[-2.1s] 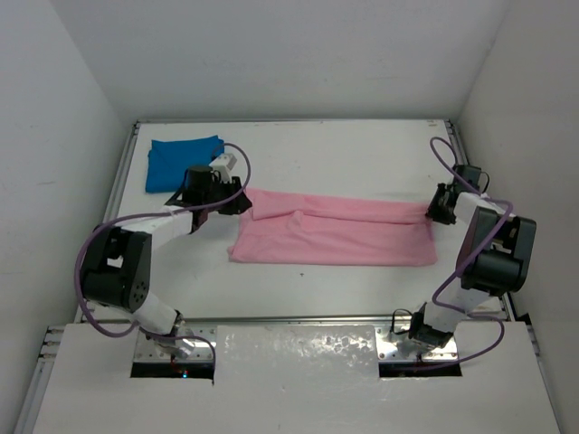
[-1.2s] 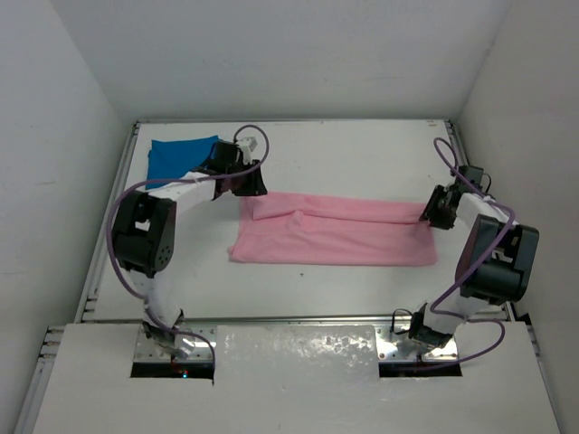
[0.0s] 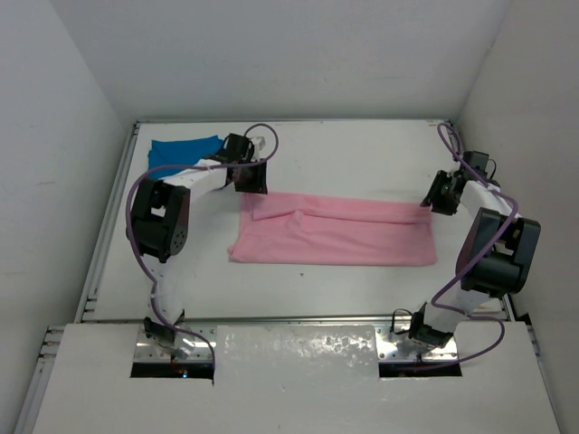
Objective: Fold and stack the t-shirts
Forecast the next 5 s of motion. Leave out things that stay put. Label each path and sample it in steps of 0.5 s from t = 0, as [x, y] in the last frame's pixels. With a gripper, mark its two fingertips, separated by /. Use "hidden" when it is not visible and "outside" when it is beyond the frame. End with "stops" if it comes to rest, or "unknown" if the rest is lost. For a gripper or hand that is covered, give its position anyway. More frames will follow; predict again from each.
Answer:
robot's left gripper: [256, 192]/[267, 193] [259, 200]/[268, 201] [266, 206]/[268, 206] [264, 200]/[269, 201] [257, 204]/[264, 205] [254, 214]/[260, 215] [262, 220]/[264, 220] [275, 216]/[277, 216] [272, 247]/[274, 248] [269, 252]/[272, 254] [269, 179]/[277, 181]
robot's right gripper: [423, 205]/[432, 209] [423, 205]/[432, 209] [423, 206]/[432, 211] [423, 207]/[432, 211] [424, 206]/[433, 211] [424, 206]/[433, 211] [423, 207]/[432, 211] [418, 209]/[427, 213] [414, 214]/[423, 219] [415, 206]/[423, 211] [413, 206]/[422, 211]

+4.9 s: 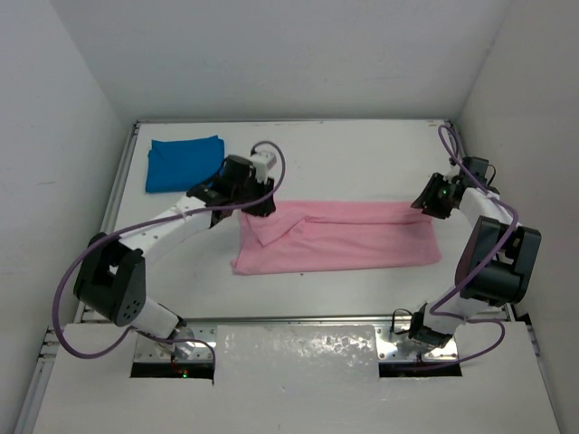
robot's left gripper: [268, 207]/[276, 210] [274, 202]/[282, 203] [280, 210]/[285, 211] [285, 212]/[288, 212] [294, 220]/[296, 221] [300, 232]/[302, 233] [299, 241]/[302, 242] [301, 203]/[302, 204] [301, 227]/[303, 227] [305, 239]/[307, 240] [296, 201]/[301, 203]

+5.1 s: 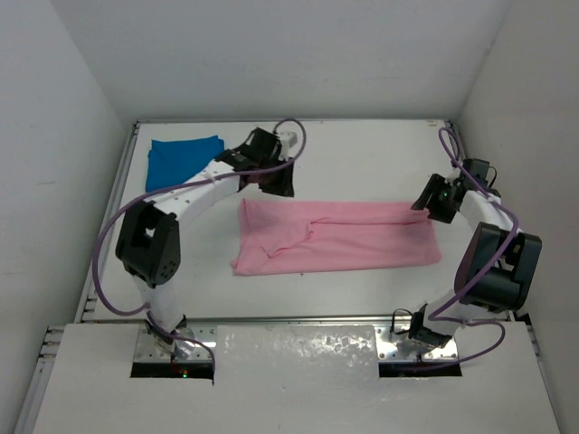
pink t-shirt: [335, 236] [335, 236] [338, 232] [344, 216] [345, 213] [345, 213] [342, 212] stops
robot's left gripper: [284, 193]/[292, 194] [240, 213]/[251, 213] [253, 207]/[255, 207] [275, 153]/[292, 152] [261, 153]/[282, 153] [256, 191]/[275, 190] [267, 187]/[269, 187] [251, 156]/[265, 155] [279, 151]/[294, 152] [331, 163]/[342, 165] [339, 188]/[349, 188]
robot's right gripper: [414, 208]/[428, 215] [417, 206]/[430, 213] [419, 209]/[433, 217] [418, 215]/[432, 223] [429, 203]/[445, 210] [426, 215]/[441, 222] [421, 231]/[434, 239] [405, 251]/[418, 260] [412, 243]/[426, 251] [382, 226]/[388, 229] [377, 246]/[383, 249]

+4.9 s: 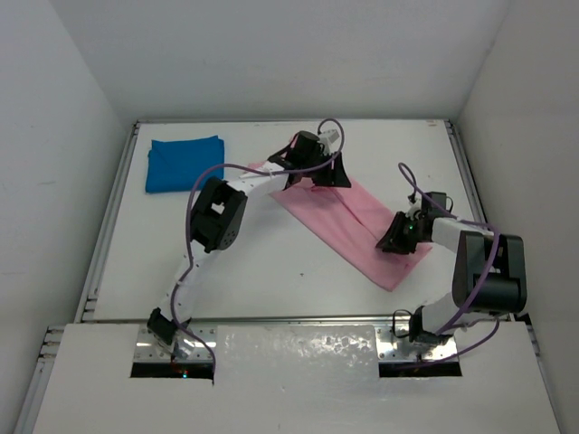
pink t-shirt: [338, 209] [339, 212] [338, 213] [338, 213] [338, 213] [336, 216] [335, 217] [338, 218] [340, 218] [330, 214] [327, 213]
robot's left gripper: [339, 184]/[350, 185] [332, 191]/[342, 191] [329, 196]/[332, 196] [346, 168]/[348, 168] [340, 187]/[341, 187] [332, 195]/[335, 195] [321, 153]/[328, 154] [263, 194]/[265, 193] [274, 184]/[276, 184] [277, 142]/[288, 140] [282, 184]/[294, 184]
robot's right gripper: [378, 246]/[383, 249] [378, 250]/[384, 252] [384, 237]/[390, 240] [386, 237]/[392, 240] [388, 238]/[395, 241] [394, 236]/[403, 240] [414, 224]/[428, 230] [412, 239]/[426, 244] [406, 260]/[419, 267] [378, 265]/[390, 272] [365, 272]/[377, 277]

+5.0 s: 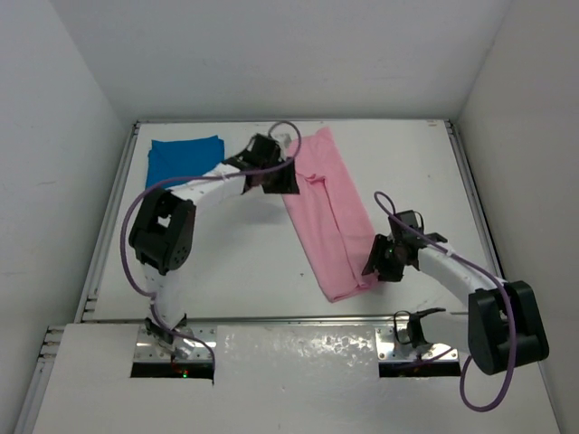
pink t-shirt: [327, 213] [325, 215] [325, 215] [325, 215] [324, 215] [321, 216] [318, 216] [314, 209] [311, 197] [309, 191] [309, 189]
robot's left gripper: [287, 192]/[299, 192] [292, 248]/[306, 248] [309, 276]/[324, 276] [312, 291]/[329, 292] [320, 296]/[323, 296] [310, 292]/[313, 293] [301, 290]/[303, 291] [298, 272]/[300, 272] [291, 224]/[294, 223] [281, 197]/[283, 196] [280, 190]/[282, 189]
robot's right gripper: [364, 273]/[377, 278] [369, 270]/[383, 274] [375, 280]/[388, 283] [373, 280]/[386, 284] [374, 282]/[388, 286] [376, 285]/[377, 285] [373, 285]/[373, 285] [362, 249]/[363, 249] [356, 222]/[357, 222] [348, 191]/[348, 191] [343, 183]/[343, 183]

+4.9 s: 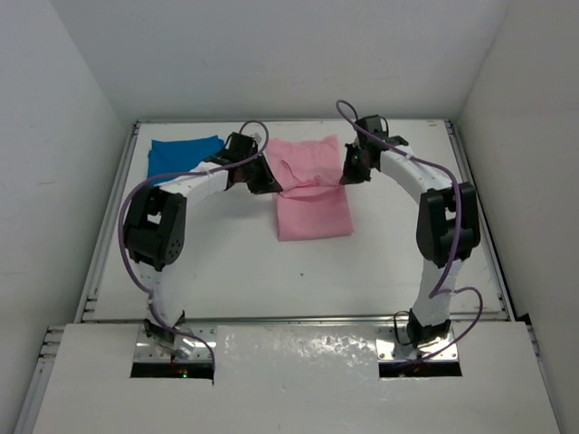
robot's left gripper: [280, 190]/[282, 189] [272, 196]/[282, 190] [274, 176]/[276, 176] [283, 201]/[285, 200] [282, 211]/[284, 211] [291, 188]/[293, 187] [277, 183]/[279, 183] [261, 216]/[273, 215] [271, 233]/[283, 232] [279, 232]/[281, 232] [275, 233]/[277, 233]
robot's right gripper: [343, 181]/[344, 182] [335, 176]/[345, 179] [343, 180]/[343, 180] [345, 192]/[345, 193] [339, 190]/[340, 190] [335, 178]/[335, 178] [339, 186]/[350, 188] [342, 219]/[358, 222] [340, 221]/[356, 224] [345, 230]/[352, 231] [349, 242]/[350, 242]

